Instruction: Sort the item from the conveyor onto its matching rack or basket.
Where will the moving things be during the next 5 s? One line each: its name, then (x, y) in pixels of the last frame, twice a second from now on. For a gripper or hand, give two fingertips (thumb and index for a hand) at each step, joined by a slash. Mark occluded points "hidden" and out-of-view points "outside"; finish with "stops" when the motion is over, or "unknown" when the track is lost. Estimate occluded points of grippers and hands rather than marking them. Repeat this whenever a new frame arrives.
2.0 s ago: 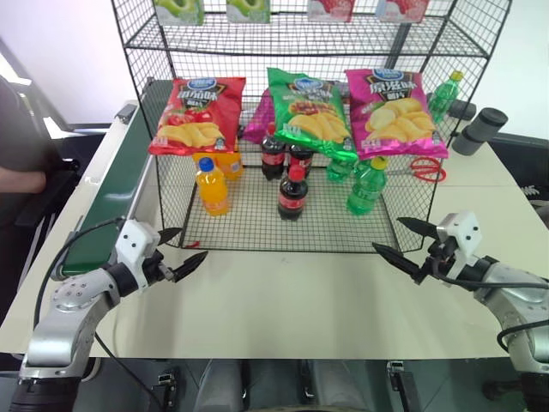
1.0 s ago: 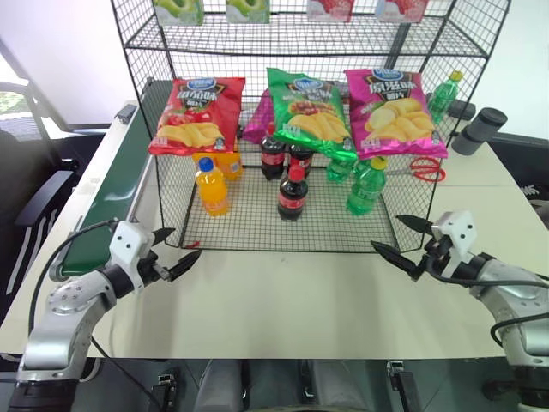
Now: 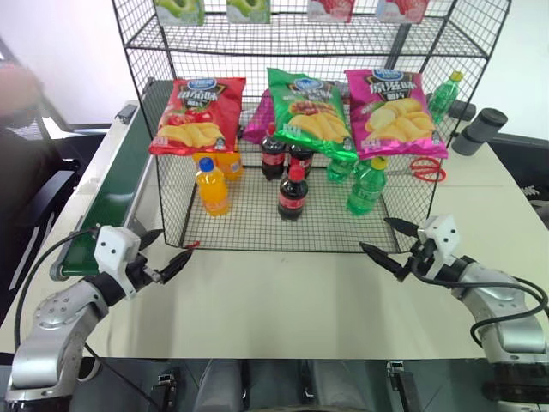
cola bottle with red cap: (293, 194) (293, 194) (186, 135) (80, 76) (122, 57) (146, 84) (136, 90) (130, 101) (124, 113) (116, 128) (110, 142)
left gripper: (164, 229)/(194, 248) (162, 226)/(194, 243) (156, 224)/(189, 241) (150, 223)/(184, 239) (92, 215)/(135, 218) (73, 214)/(118, 213) (75, 215)/(119, 213) (72, 218)/(116, 212) stops
right gripper: (383, 219)/(359, 242) (381, 217)/(356, 241) (378, 216)/(354, 240) (376, 215)/(352, 239) (345, 210)/(322, 237) (325, 211)/(302, 238) (326, 202)/(300, 226) (321, 200)/(296, 225) (319, 201)/(293, 226) stops
human hand: outside (287, 174)/(293, 171) (148, 98)/(167, 91) (10, 21)/(41, 10) (96, 39)/(115, 31) (123, 56)/(140, 45) (10, 19)/(34, 7) outside outside outside outside

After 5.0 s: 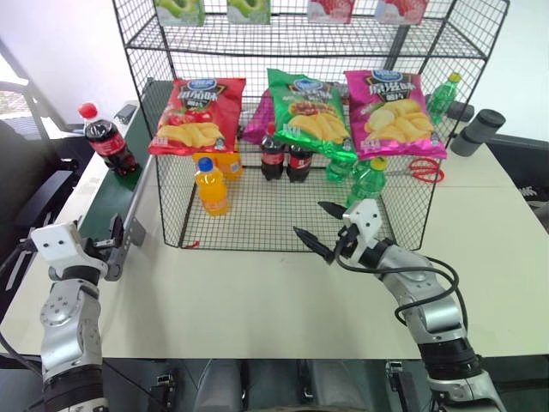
cola bottle with red cap: (110, 142) (100, 159) (90, 179) (79, 198) (72, 215) (107, 165) (219, 189) (258, 210) (257, 214) (293, 190) (291, 200)
left gripper: (75, 220)/(118, 214) (75, 220)/(118, 215) (74, 220)/(117, 215) (67, 218)/(109, 212) (64, 219)/(101, 214) (109, 178)/(148, 181) (218, 201)/(244, 220) (257, 217)/(276, 243) (256, 219)/(274, 248) (209, 232)/(231, 258) (212, 222)/(237, 247)
right gripper: (317, 202)/(293, 226) (316, 202)/(292, 227) (316, 201)/(291, 226) (309, 207)/(287, 234) (296, 226)/(278, 257) (288, 206)/(271, 240) (269, 193)/(253, 222) (262, 193)/(244, 219) (260, 197)/(241, 219) (298, 177)/(277, 189) (297, 188)/(274, 198)

